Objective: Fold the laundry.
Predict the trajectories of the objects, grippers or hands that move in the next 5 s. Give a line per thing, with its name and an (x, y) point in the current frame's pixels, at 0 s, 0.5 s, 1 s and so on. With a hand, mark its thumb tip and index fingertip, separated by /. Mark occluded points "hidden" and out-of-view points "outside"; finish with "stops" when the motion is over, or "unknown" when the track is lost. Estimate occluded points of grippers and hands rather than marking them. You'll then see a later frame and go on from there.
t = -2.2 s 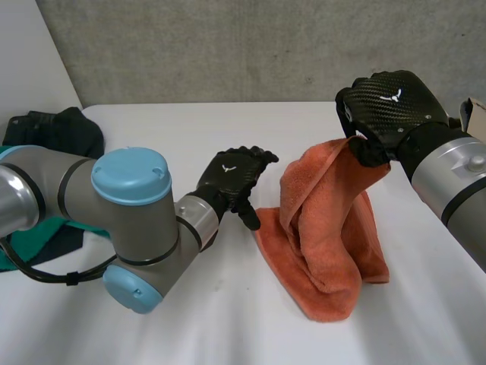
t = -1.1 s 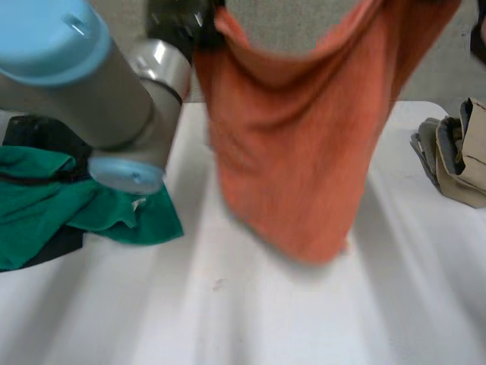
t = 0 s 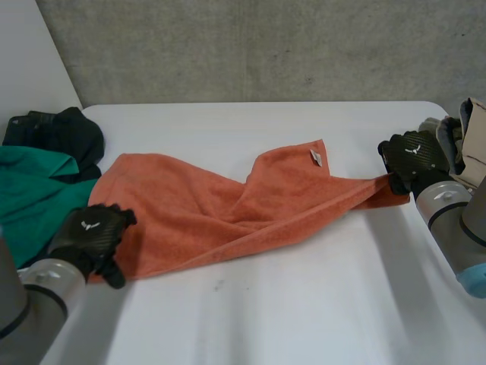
orange towel: (224, 211) (223, 212) (223, 212) (223, 213) (223, 213) (223, 214) (228, 208) (255, 133) (269, 92) (277, 64) (272, 109)
left robot hand: (118, 284)/(134, 221) (99, 284)/(116, 234) (99, 274)/(117, 229) (98, 269)/(117, 226) (95, 270)/(115, 228) (96, 276)/(110, 237) (95, 250)/(104, 226) (19, 101)/(20, 86) (40, 64)/(41, 50) (90, 62)/(93, 47) (110, 99)/(116, 73)
right robot hand: (396, 189)/(387, 169) (393, 194)/(385, 173) (391, 197)/(383, 178) (389, 198)/(382, 179) (389, 197)/(381, 178) (388, 201)/(381, 183) (387, 203)/(380, 186) outside outside (448, 47)/(446, 24) (423, 82)/(419, 51)

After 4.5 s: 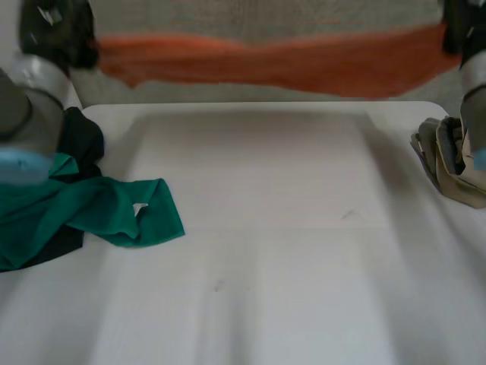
orange towel: (277, 64) (272, 109) (266, 155) (265, 192) (278, 195) (292, 198) (297, 201) (270, 203) (248, 204) (244, 203) (282, 212)
left robot hand: (90, 62)/(93, 47) (110, 99)/(116, 73) (130, 136)/(139, 98) (146, 169)/(157, 120) (141, 184)/(151, 129) (137, 199)/(146, 138) (141, 216)/(151, 149) (182, 238)/(200, 169) (207, 241)/(227, 175) (175, 212)/(185, 150) (160, 214)/(167, 146)
right robot hand: (448, 47)/(446, 24) (423, 82)/(419, 51) (398, 118)/(392, 78) (382, 147)/(375, 101) (404, 151)/(395, 114) (426, 155)/(415, 127) (431, 166)/(417, 141) (364, 206)/(345, 163) (309, 239)/(287, 183) (312, 236)/(293, 192) (361, 224)/(346, 193)

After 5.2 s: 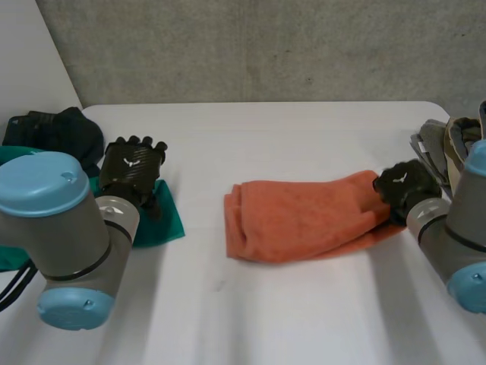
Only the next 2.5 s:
orange towel: (308, 219) (284, 222) (270, 224) (269, 219) (268, 208) (266, 198)
left robot hand: (156, 216)/(163, 146) (214, 215)/(228, 143) (242, 225)/(257, 154) (238, 238)/(256, 168) (251, 233)/(290, 153) (264, 229)/(324, 138)
right robot hand: (392, 219)/(378, 192) (335, 216)/(320, 165) (309, 220)/(290, 158) (315, 228)/(293, 174) (297, 223)/(280, 178) (279, 219)/(268, 181)

